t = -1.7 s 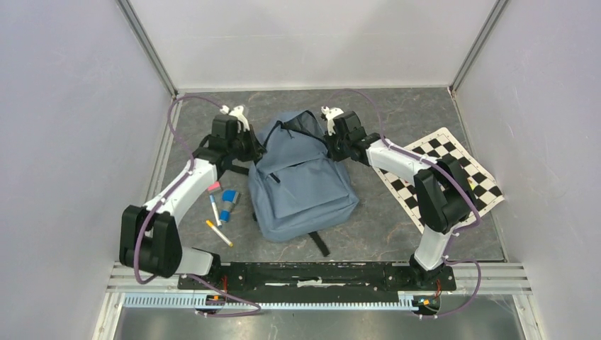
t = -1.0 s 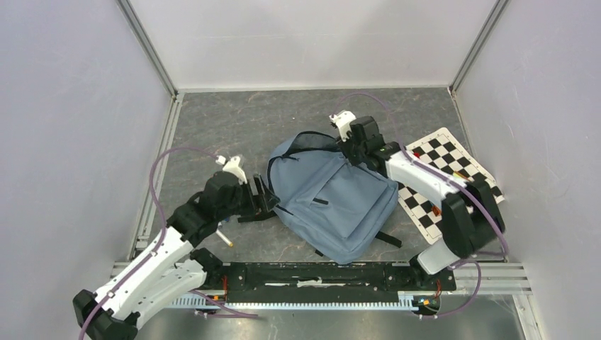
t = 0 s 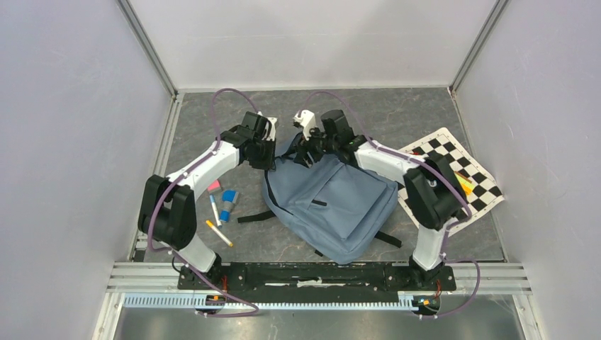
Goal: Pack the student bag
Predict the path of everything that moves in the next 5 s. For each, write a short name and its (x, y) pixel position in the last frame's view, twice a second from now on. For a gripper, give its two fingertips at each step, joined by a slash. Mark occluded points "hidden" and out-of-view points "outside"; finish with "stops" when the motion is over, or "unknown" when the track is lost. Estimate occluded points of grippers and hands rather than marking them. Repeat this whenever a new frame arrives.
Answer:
robot's left gripper: (273, 168)/(275, 169) (275, 169)/(275, 169) (277, 168)/(277, 168) (278, 168)/(278, 168) (268, 168)/(268, 168) (244, 162)/(264, 158) (276, 143)/(297, 154) (294, 149)/(306, 157) (300, 149)/(300, 149) (292, 146)/(292, 146) (284, 145)/(284, 145)
robot's right gripper: (294, 161)/(302, 148) (287, 161)/(293, 152) (282, 160)/(285, 155) (296, 149)/(296, 149) (324, 137)/(324, 137) (327, 147)/(327, 147) (321, 154)/(321, 154) (320, 155)/(320, 155) (328, 151)/(328, 151) (340, 151)/(340, 151) (342, 160)/(342, 160)

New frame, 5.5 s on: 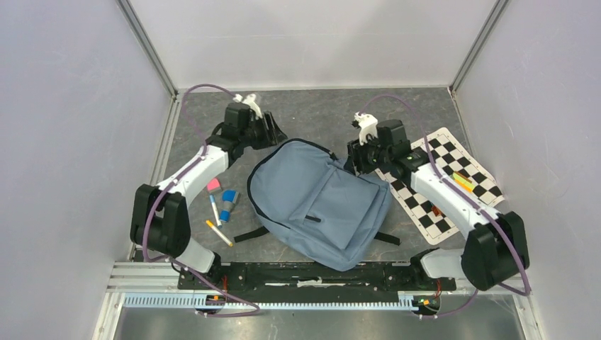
robot's left gripper: (273, 140)/(286, 137) (265, 145)/(287, 146) (280, 203)/(298, 205) (285, 203)/(301, 203) (284, 201)/(299, 201) (288, 203)/(303, 207) (296, 209)/(301, 211) (295, 209)/(298, 210) (293, 206)/(295, 207) stops
robot's right gripper: (344, 167)/(354, 161) (323, 200)/(333, 181) (312, 231)/(316, 218) (309, 218)/(313, 209) (313, 218)/(313, 217) (313, 206)/(313, 206) (309, 209)/(311, 206) (308, 206)/(308, 206) (314, 190)/(314, 190) (323, 178)/(323, 178) (336, 161)/(336, 161)

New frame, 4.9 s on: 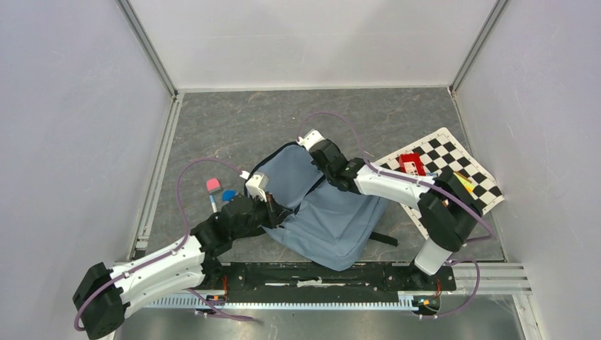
blue-grey backpack: (318, 206) (318, 206) (318, 206) (317, 206) (315, 205) (318, 201) (322, 198) (323, 196) stops
robot's left gripper: (290, 209)/(291, 209) (288, 209)/(293, 210) (295, 184)/(317, 191) (302, 190)/(314, 195) (305, 194)/(305, 194) (310, 189)/(311, 189) (296, 194)/(301, 193) (303, 194)/(303, 194) (304, 195)/(304, 195) stops
robot's right gripper: (337, 161)/(337, 161) (331, 163)/(347, 150) (348, 181)/(373, 168) (353, 203)/(374, 197) (356, 192)/(356, 192) (352, 155)/(363, 149) (319, 180)/(341, 163) (315, 202)/(335, 183) (327, 198)/(347, 180) (337, 188)/(361, 176) (325, 192)/(349, 177)

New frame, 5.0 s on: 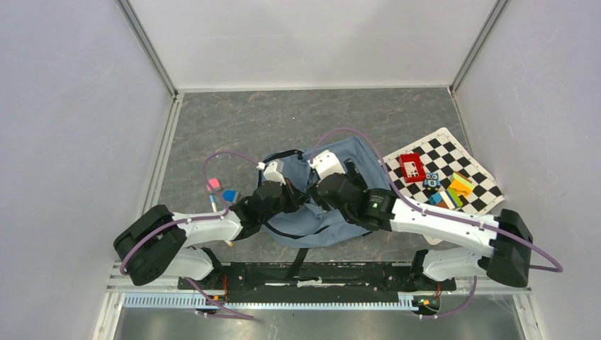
grey glue stick with blue cap: hidden hidden hidden hidden hidden (226, 211) (226, 211) (226, 211) (229, 211) (236, 196) (285, 173)
robot's left gripper: (308, 195)/(308, 195) (308, 195)/(308, 195) (308, 194)/(308, 194) (308, 193)/(308, 193) (308, 192)/(313, 191) (257, 172)/(281, 168) (218, 205)/(242, 195) (218, 214)/(234, 208) (224, 213)/(237, 209) (229, 209)/(234, 207) (287, 169)/(292, 167)
robot's right gripper: (323, 193)/(347, 177) (321, 203)/(340, 184) (332, 189)/(346, 174) (335, 173)/(342, 169) (343, 172)/(343, 172) stops

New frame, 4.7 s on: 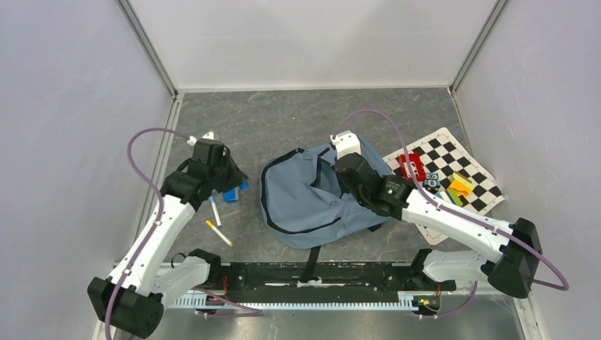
grey glue stick with blue cap: (240, 182) (304, 173) (326, 177) hidden hidden hidden hidden hidden hidden hidden hidden
pink eraser: hidden hidden hidden hidden (213, 185) (213, 185) (215, 184) (233, 175) (312, 165) hidden (328, 171)
robot's left gripper: (241, 181)/(246, 178) (318, 173)/(322, 171) (325, 179)/(338, 169) (270, 166)/(291, 152) (208, 189)/(231, 177) (205, 190)/(224, 179) (211, 192)/(222, 186) (225, 169)/(237, 163) (309, 174)/(318, 173) (329, 175)/(337, 172) (324, 175)/(339, 170)
robot's right gripper: (342, 172)/(342, 172) (342, 169)/(342, 169) (342, 167)/(342, 167) (342, 167)/(342, 167) (343, 165)/(343, 165) (344, 164)/(344, 164) (345, 163)/(345, 163) (343, 161)/(343, 161) (339, 158)/(339, 158) stops

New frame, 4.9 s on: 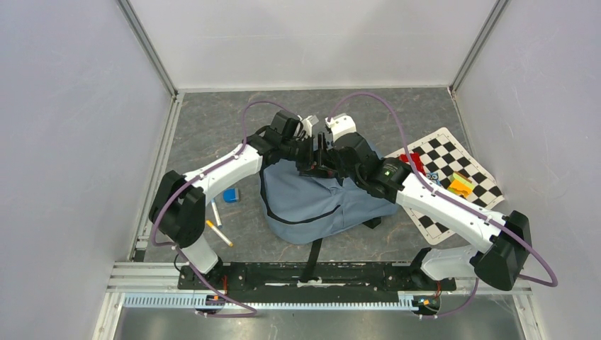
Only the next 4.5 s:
blue sharpener block: (230, 195) (230, 195) (230, 195) (230, 195) (230, 195) (245, 175) (296, 159) (321, 162) (326, 164) hidden
robot's left gripper: (325, 175)/(340, 171) (285, 157)/(308, 153) (222, 189)/(246, 177) (219, 201)/(243, 192) (226, 199)/(240, 194) (234, 186)/(248, 180) (307, 155)/(321, 151) (321, 163)/(335, 159) (322, 167)/(341, 162) (275, 151)/(299, 143)

